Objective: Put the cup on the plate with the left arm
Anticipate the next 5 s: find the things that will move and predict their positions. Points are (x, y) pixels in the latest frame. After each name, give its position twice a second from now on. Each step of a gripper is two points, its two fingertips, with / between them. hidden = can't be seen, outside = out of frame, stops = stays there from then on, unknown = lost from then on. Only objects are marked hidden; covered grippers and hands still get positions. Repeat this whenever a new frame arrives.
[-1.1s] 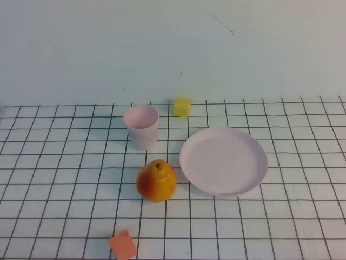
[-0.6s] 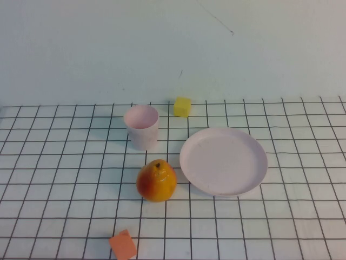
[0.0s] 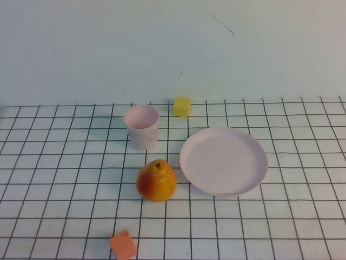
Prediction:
pink cup: (142, 127) (142, 127) (142, 127) (142, 127) (142, 127) (142, 127) (145, 126) (193, 125) (221, 154) (222, 146) (221, 147)
robot's left gripper: outside outside outside outside (73, 119)/(89, 117) (115, 108)/(133, 106) (133, 121)/(134, 121) (187, 119)/(188, 119) (213, 144)/(214, 144) (205, 132)/(216, 138) (201, 28)/(202, 29)

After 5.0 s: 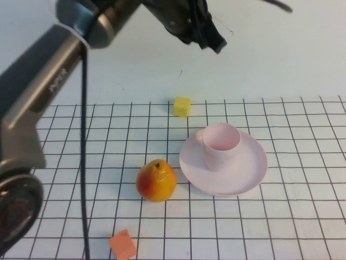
robot's left gripper: (201, 28)/(202, 29) outside outside (107, 107)/(107, 107) (63, 153)/(63, 153) outside outside outside stops

